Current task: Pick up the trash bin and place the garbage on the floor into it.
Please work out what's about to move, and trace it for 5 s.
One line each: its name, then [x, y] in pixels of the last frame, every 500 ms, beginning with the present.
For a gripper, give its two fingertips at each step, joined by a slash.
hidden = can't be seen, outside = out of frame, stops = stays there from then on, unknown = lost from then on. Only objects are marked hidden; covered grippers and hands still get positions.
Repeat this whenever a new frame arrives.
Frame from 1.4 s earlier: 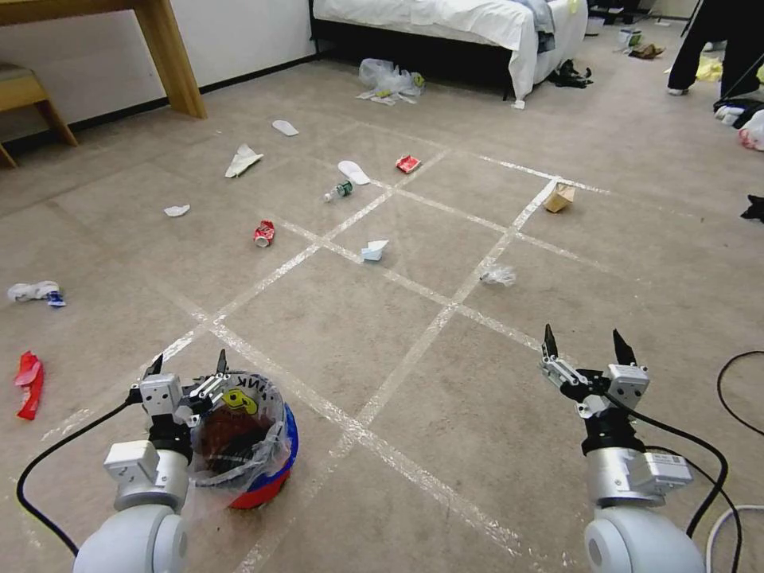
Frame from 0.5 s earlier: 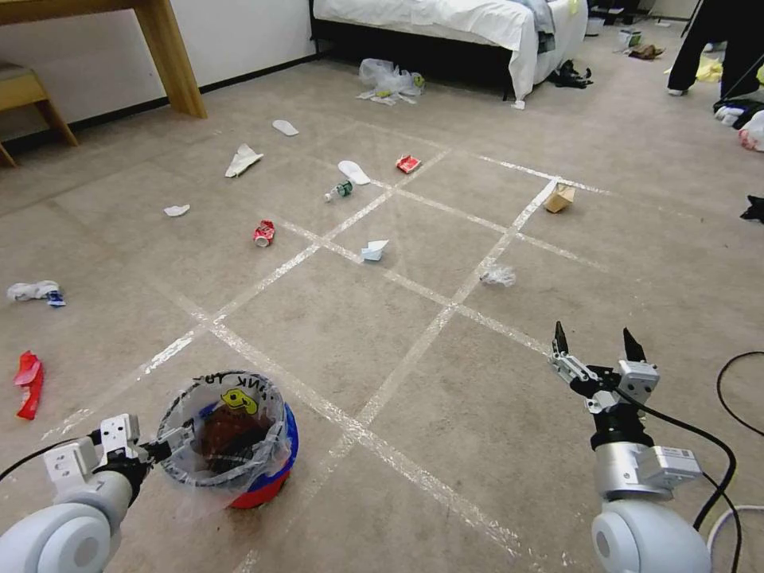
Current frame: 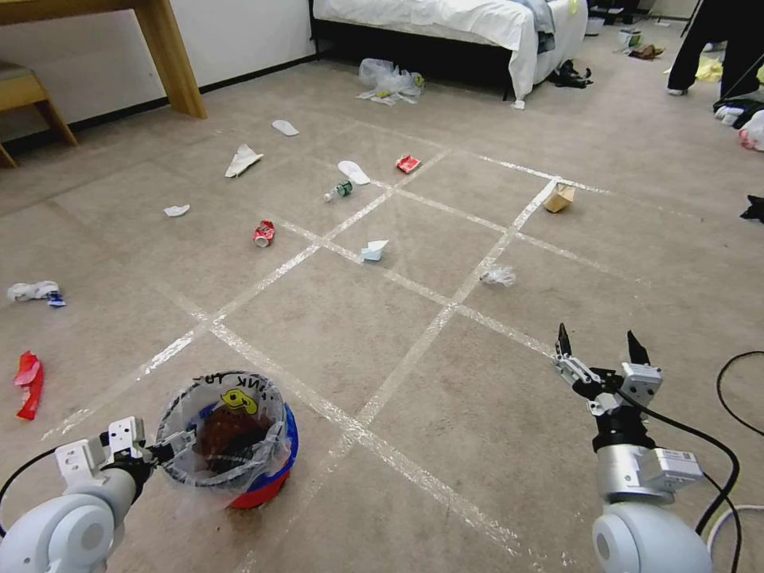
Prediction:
red and blue lined trash bin: [230, 439] [231, 439] [232, 439] [231, 437] [225, 426] [218, 415] stops
crumpled clear plastic: [498, 276] [498, 276] [498, 276] [498, 276] [498, 276] [498, 276] [498, 276] [498, 276] [501, 285] [505, 296] [509, 311]
folded pale blue paper: [375, 251] [375, 251] [375, 251] [375, 251] [375, 251] [375, 251] [375, 251] [375, 251] [374, 259] [372, 269] [372, 281]
robot's left gripper: [144, 445]/[196, 427] [152, 446]/[193, 432] [172, 441]/[185, 437] [178, 434]/[179, 433] [158, 417]/[159, 417] [155, 414]/[156, 413] [162, 411]/[162, 411] stops
robot's right gripper: [633, 335]/[564, 326] [636, 339]/[567, 329] [639, 340]/[570, 330] [634, 340]/[567, 330] [646, 331]/[577, 320] [645, 329]/[576, 319] [647, 328]/[578, 318] [640, 332]/[573, 323] [634, 333]/[567, 326] stops

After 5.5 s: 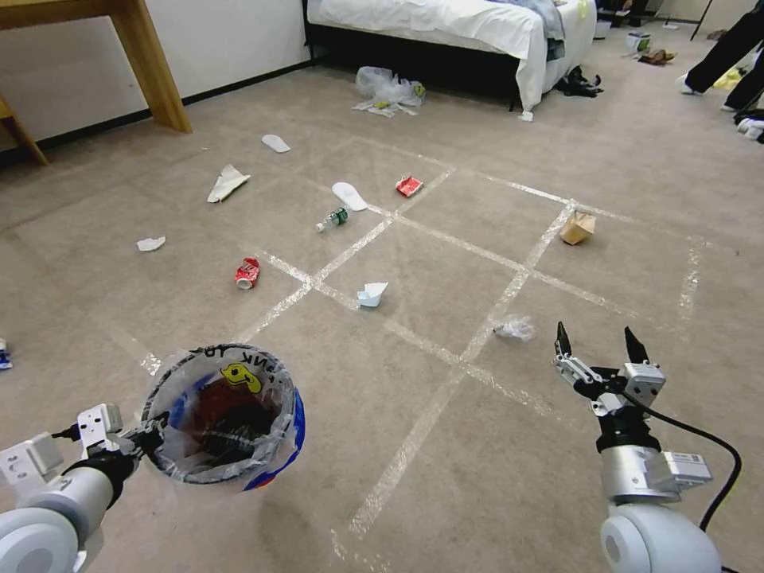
red and blue lined trash bin: [223, 418] [223, 418] [223, 419] [222, 419] [221, 419] [221, 421] [220, 423] [219, 424] [214, 425] [206, 427] [198, 429]
crumpled clear plastic: [514, 328] [522, 349] [531, 370] [538, 391] [542, 404] [542, 404] [535, 399] [494, 383] [446, 370] [436, 374] [437, 382]
folded pale blue paper: [371, 295] [372, 312] [371, 329] [371, 346] [371, 356] [371, 356] [365, 356] [326, 361] [277, 371] [265, 381] [262, 390]
robot's left gripper: [165, 415]/[166, 415] [165, 416]/[166, 415] [165, 416]/[166, 416] [164, 417]/[165, 416] [165, 417]/[165, 417] [163, 419]/[164, 418] [163, 420]/[164, 420] [162, 421]/[163, 420] [157, 423]/[158, 422] [153, 424]/[154, 424] [146, 426]/[147, 426]

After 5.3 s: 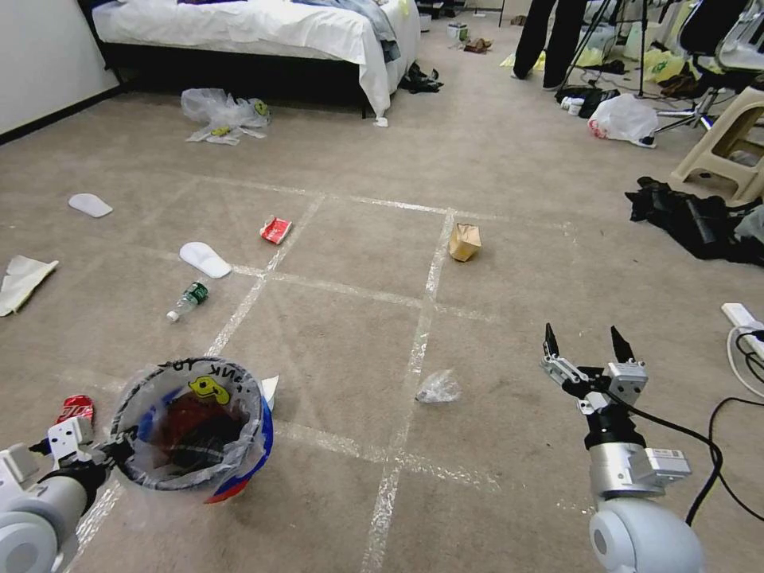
red and blue lined trash bin: [193, 430] [185, 434] [177, 438] [171, 440] [168, 440] [165, 440] [163, 441] [162, 444] [161, 447] stops
robot's left gripper: [134, 429]/[134, 429] [113, 439]/[114, 438] [110, 442]/[111, 441] [110, 442]/[111, 441] [102, 444]/[103, 444] [102, 441]/[103, 441] [100, 445]/[101, 444] [97, 450]/[98, 450] [100, 451]/[101, 451] stops
robot's right gripper: [616, 330]/[551, 326] [617, 330]/[552, 325] [615, 328]/[551, 322] [612, 328]/[549, 323] [611, 328]/[548, 323] [585, 353]/[532, 339] [489, 394]/[451, 376] [478, 407]/[441, 392] [469, 409]/[432, 396] [454, 407]/[426, 399] [444, 403]/[435, 400]

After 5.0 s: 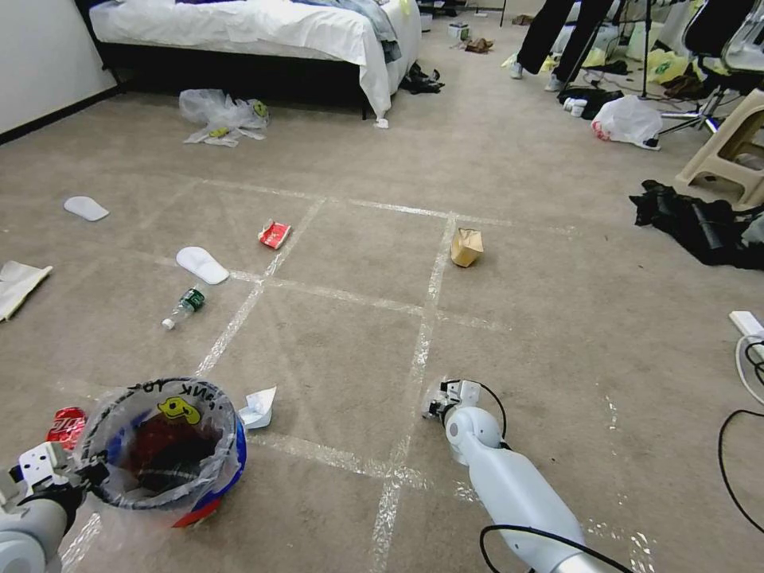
red and blue lined trash bin: [162, 451] [172, 442] [183, 432] [188, 424] [186, 418] [187, 418] [187, 420] [181, 420] [177, 422] [175, 426] [172, 431]
crumpled clear plastic: [439, 399] [347, 366] [256, 333] [192, 337] [171, 397] [170, 406] [202, 438] [199, 446] [194, 449] [192, 453] [190, 456]
robot's left gripper: [104, 454]/[104, 453] [99, 449]/[100, 449] [120, 431]/[121, 430] [130, 424]/[131, 424] [128, 421]/[129, 420] [129, 422]/[130, 421] [129, 424]/[130, 423] [120, 424]/[121, 424] [116, 427]/[117, 426] [116, 431]/[117, 430] [110, 438]/[111, 438]
robot's right gripper: [444, 403]/[435, 400] [443, 364]/[443, 364] [316, 269]/[316, 269] [164, 359]/[164, 359] [177, 404]/[177, 404] [193, 402]/[175, 417] [211, 383]/[164, 423] [215, 246]/[150, 270] [540, 136]/[487, 132] [689, 210]/[618, 202] [693, 236]/[624, 223]

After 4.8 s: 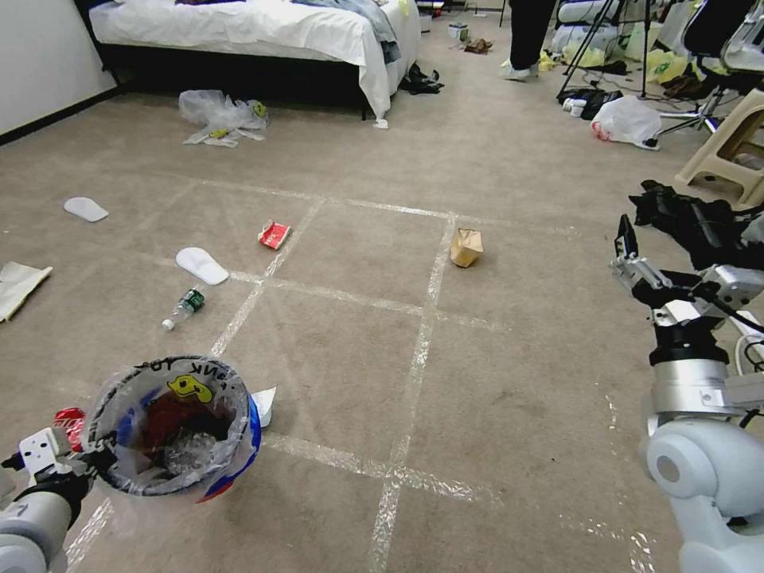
red and blue lined trash bin: [174, 429] [169, 434] [165, 436] [159, 437] [150, 434] [146, 431] stops
crumpled clear plastic: [191, 455] [188, 459] [184, 461] [177, 460] [170, 457] stops
folded pale blue paper: [258, 408] [263, 406] [272, 402] [291, 396] [310, 392] [328, 388] [335, 387] [337, 387] [347, 386] stops
robot's left gripper: [112, 436]/[113, 435] [108, 441]/[109, 441] [103, 445]/[104, 445] [94, 448]/[95, 448] [79, 445]/[80, 444] stops
robot's right gripper: [698, 232]/[628, 220] [684, 240]/[618, 227] [662, 244]/[598, 233] [649, 247]/[586, 237] [639, 255]/[577, 245] [629, 261]/[568, 252] [629, 263]/[567, 256] [624, 264]/[562, 258] [624, 265]/[562, 258] [620, 268]/[559, 262] [616, 268]/[555, 262]

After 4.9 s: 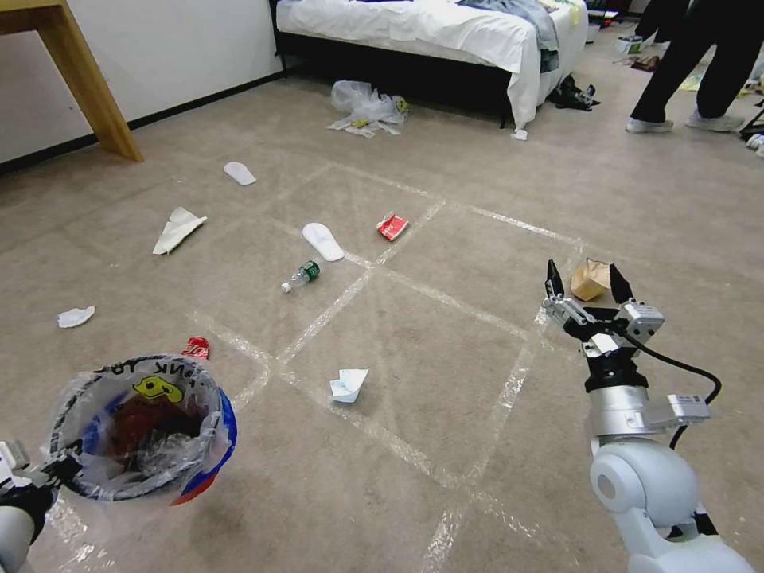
red and blue lined trash bin: [144, 430] [147, 431] [147, 430] [149, 430] [148, 431] [154, 433] [158, 437] [153, 447] [143, 454] [144, 459] [144, 462]
crumpled clear plastic: [166, 455] [167, 456] [167, 455] [170, 455] [168, 456] [174, 458] [179, 461] [172, 471] [165, 477] [165, 482] [165, 486]
folded pale blue paper: [347, 386] [349, 406] [347, 415] [346, 425] [346, 442] [346, 446] stops
robot's left gripper: [78, 444]/[79, 444] [80, 444]/[81, 444] [81, 442]/[82, 442] [85, 442]/[86, 441] [83, 443]/[83, 442] [86, 446]/[87, 445] [94, 449]/[95, 449] [87, 462]/[87, 462] [74, 473]/[75, 472] stops
robot's right gripper: [616, 268]/[555, 262] [608, 269]/[547, 264] [598, 271]/[538, 267] [597, 271]/[538, 267] [597, 272]/[538, 268] [577, 268]/[520, 265] [448, 345]/[406, 340] [379, 427]/[337, 429] [373, 444]/[332, 446] [370, 454]/[330, 456] [369, 457]/[329, 460]

